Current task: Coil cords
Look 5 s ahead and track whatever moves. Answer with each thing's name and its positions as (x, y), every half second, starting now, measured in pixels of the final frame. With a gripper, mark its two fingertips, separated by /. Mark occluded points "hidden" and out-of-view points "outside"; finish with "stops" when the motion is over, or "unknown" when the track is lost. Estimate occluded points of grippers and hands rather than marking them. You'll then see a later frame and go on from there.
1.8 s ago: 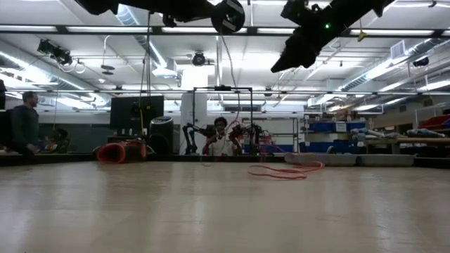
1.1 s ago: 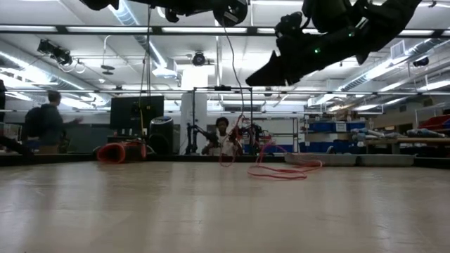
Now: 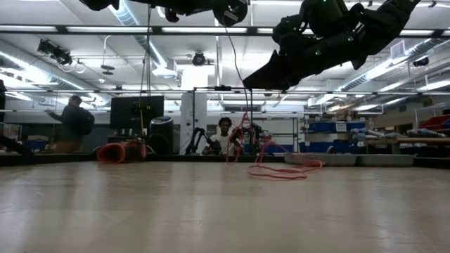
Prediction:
black cord spool: (231, 9) (230, 7) (229, 3) (226, 0) (228, 6) (230, 17) (224, 37) (217, 58) (216, 59) (219, 52) (223, 35)
red cord: (260, 144) (260, 143) (262, 139) (263, 135) (268, 136) (275, 132) (279, 123) (274, 118) (267, 117) (255, 119) (240, 128)
robot's left gripper: (222, 4)/(222, 4) outside outside outside outside (222, 10)/(222, 10) (219, 33)/(219, 33) (209, 55)/(209, 55) (209, 55)/(209, 55) (211, 47)/(211, 47) (215, 32)/(215, 32)
robot's right gripper: (245, 83)/(246, 86) (242, 83)/(243, 84) (242, 82)/(243, 83) (243, 84)/(243, 85) (245, 89)/(245, 89) (266, 85)/(266, 85) (279, 60)/(279, 60) (276, 28)/(276, 28) (274, 9)/(274, 9) outside (221, 10)/(221, 10)

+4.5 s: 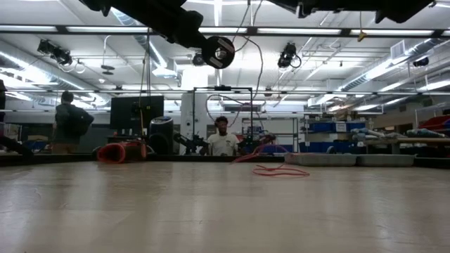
black cord spool: (219, 52) (223, 35) (232, 16) (231, 15) (230, 15) (224, 33) (223, 46) (232, 32) (241, 18) (235, 18) (232, 15)
red cord: (255, 119) (240, 128) (240, 139) (240, 138) (233, 129) (235, 131) (235, 132) (237, 135) (238, 137) (245, 140) (247, 142)
robot's left gripper: (211, 47)/(211, 47) (215, 32)/(215, 32) (223, 13)/(223, 13) (222, 12)/(222, 12) (222, 9)/(222, 9) (214, 32)/(214, 32) (217, 47)/(217, 47) (225, 31)/(225, 31) (233, 14)/(233, 14) (227, 12)/(227, 12) (222, 12)/(222, 12)
robot's right gripper: outside (221, 10)/(221, 10) (223, 54)/(223, 54) (221, 45)/(221, 45) (220, 21)/(220, 21) (222, 24)/(222, 24) (216, 27)/(216, 27) (221, 38)/(221, 38) (225, 39)/(225, 39) (239, 62)/(239, 62) (241, 93)/(242, 91)

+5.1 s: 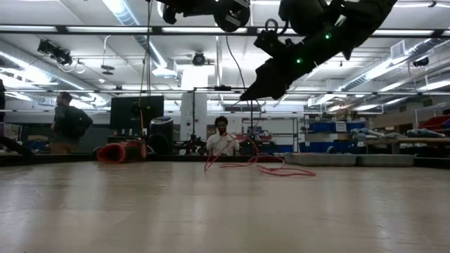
black cord spool: (232, 14) (234, 6) (233, 11) (233, 9) (232, 9) (231, 7) (226, 18) (212, 48) (201, 64) (194, 76) (200, 70)
red cord: (247, 143) (250, 141) (255, 143) (255, 142) (266, 141) (285, 138) (302, 128) (310, 107) (304, 74) (281, 58) (246, 70)
robot's left gripper: (223, 10)/(223, 10) (225, 1)/(225, 1) (223, 6)/(223, 6) (223, 4)/(223, 4) (224, 3)/(224, 3) (220, 8)/(220, 8) (220, 11)/(220, 11) (203, 45)/(203, 45) (190, 64)/(190, 64) (190, 69)/(190, 69) (192, 69)/(192, 69)
robot's right gripper: (242, 97)/(244, 96) (247, 107)/(248, 106) (256, 107)/(257, 106) (261, 106)/(262, 105) (266, 110)/(266, 110) (294, 108)/(294, 108) (312, 88)/(312, 88) (311, 54)/(311, 54) (306, 4)/(306, 4) outside outside

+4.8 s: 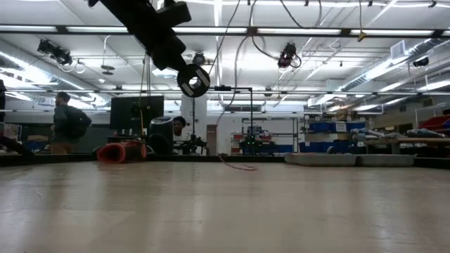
black cord spool: (193, 81) (210, 53) (227, 25) (235, 12) (237, 8) (236, 15) (237, 15) (238, 13) (240, 5) (239, 4) (232, 15)
red cord: (252, 63) (236, 81) (221, 98) (219, 111) (226, 121) (229, 126) (235, 132) (242, 129) (240, 131) (252, 134) (263, 126)
robot's left gripper: (189, 73)/(189, 73) (200, 56)/(200, 56) (220, 21)/(220, 21) outside outside (227, 12)/(227, 12) (228, 13)/(228, 13) (230, 11)/(230, 11) (231, 3)/(231, 3) (233, 4)/(233, 4) (221, 9)/(221, 9)
robot's right gripper: outside outside outside outside outside outside (244, 29)/(244, 29) (244, 49)/(244, 49) (245, 52)/(245, 52) (270, 73)/(270, 73) (293, 54)/(293, 54)

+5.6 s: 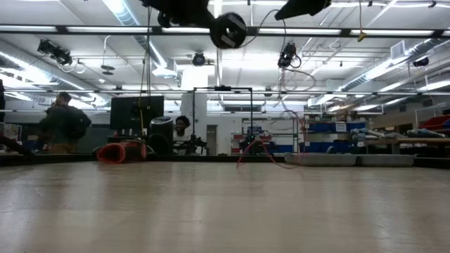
black cord spool: (229, 31) (236, 52) (242, 41) (245, 37) (240, 50) (243, 37) (242, 20) (242, 4) (234, 4) (233, 4) (231, 0)
red cord: (278, 110) (277, 109) (288, 119) (295, 122) (284, 104) (257, 110) (259, 111) (262, 112) (234, 110) (219, 106) (212, 98)
robot's left gripper: (220, 26)/(220, 26) (228, 47)/(228, 47) (241, 12)/(241, 12) (236, 33)/(236, 33) (231, 46)/(231, 46) (236, 33)/(236, 33) (242, 3)/(242, 3) outside outside (223, 4)/(223, 4) outside
robot's right gripper: (277, 17)/(277, 17) (263, 14)/(263, 14) (285, 54)/(285, 54) (295, 44)/(295, 44) (271, 2)/(271, 2) (241, 18)/(241, 18) (238, 36)/(239, 35) (252, 52)/(253, 50) (250, 70)/(252, 70) (241, 59)/(241, 61) (249, 82)/(250, 83)

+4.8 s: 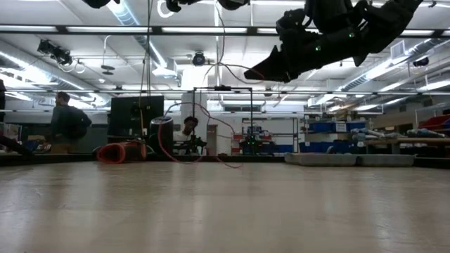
black cord spool: (231, 0) hidden hidden hidden hidden hidden hidden hidden hidden hidden (214, 65)
red cord: (208, 103) (217, 91) (218, 90) (217, 92) (218, 93) (223, 91) (226, 95) (237, 114) (260, 140) (270, 142) (284, 133)
robot's left gripper: outside outside outside outside outside outside outside outside outside outside (218, 39)/(218, 39)
robot's right gripper: (246, 74)/(246, 75) (248, 75)/(248, 76) (240, 47)/(239, 49) (220, 56)/(220, 57) (214, 52)/(214, 54) (213, 50)/(213, 51) (212, 43)/(212, 43) (224, 94)/(224, 94) (254, 135)/(254, 135) (294, 130)/(294, 130) (312, 81)/(312, 81)

